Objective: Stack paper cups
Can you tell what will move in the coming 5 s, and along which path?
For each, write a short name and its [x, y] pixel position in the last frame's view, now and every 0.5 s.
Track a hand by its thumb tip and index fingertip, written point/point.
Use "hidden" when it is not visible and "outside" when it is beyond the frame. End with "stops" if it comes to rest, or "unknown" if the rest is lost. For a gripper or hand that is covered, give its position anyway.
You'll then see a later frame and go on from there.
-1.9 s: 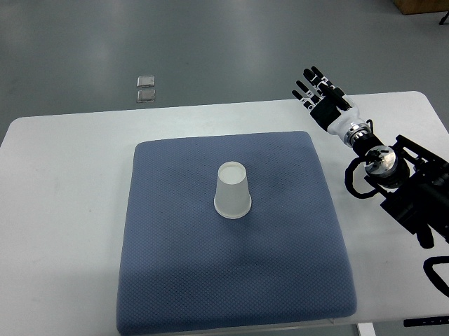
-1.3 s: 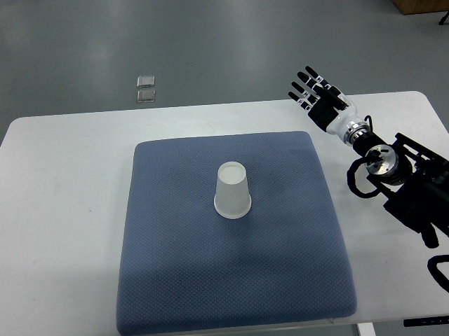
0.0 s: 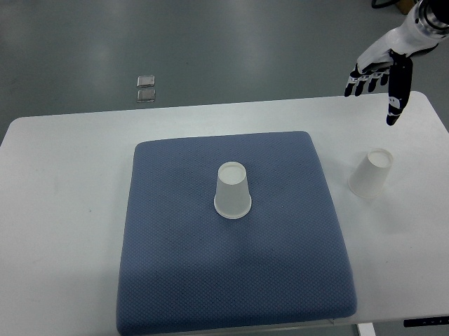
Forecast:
white paper cup: [370, 174] [370, 174] [370, 174] [370, 174] [370, 174] [370, 174] [370, 174] [369, 174] [368, 139] [341, 118] [297, 109]
right robot hand: [390, 123]/[347, 94] [413, 119]/[365, 87] [410, 138]/[373, 107] [401, 164]/[377, 133] [386, 174]/[364, 143] [383, 181]/[363, 149] [381, 187]/[362, 156] [380, 182]/[365, 158] [380, 144]/[361, 121] [354, 123]/[332, 99] [311, 114]/[285, 90]

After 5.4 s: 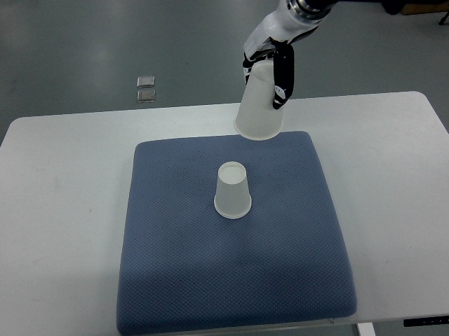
white paper cup: [261, 102] [237, 125] [230, 139] [233, 148] [235, 155] [236, 158] [236, 160] [236, 163] [236, 169] [234, 178] [233, 187]
right robot hand: [276, 107]/[247, 83] [252, 130]/[225, 105] [244, 144]/[218, 120] [247, 153]/[222, 129] [249, 161]/[225, 136] [250, 163]/[227, 139] [250, 166]/[227, 142] [250, 170]/[228, 145] [249, 172]/[226, 146] [246, 173]/[222, 146] [244, 175]/[218, 147]

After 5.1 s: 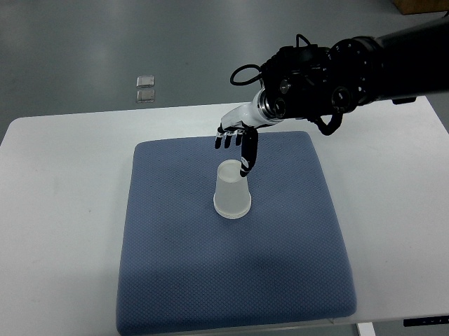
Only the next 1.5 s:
right robot hand: [243, 175]/[217, 147] [250, 109]/[247, 80] [276, 76]/[281, 50] [328, 92]/[321, 73]

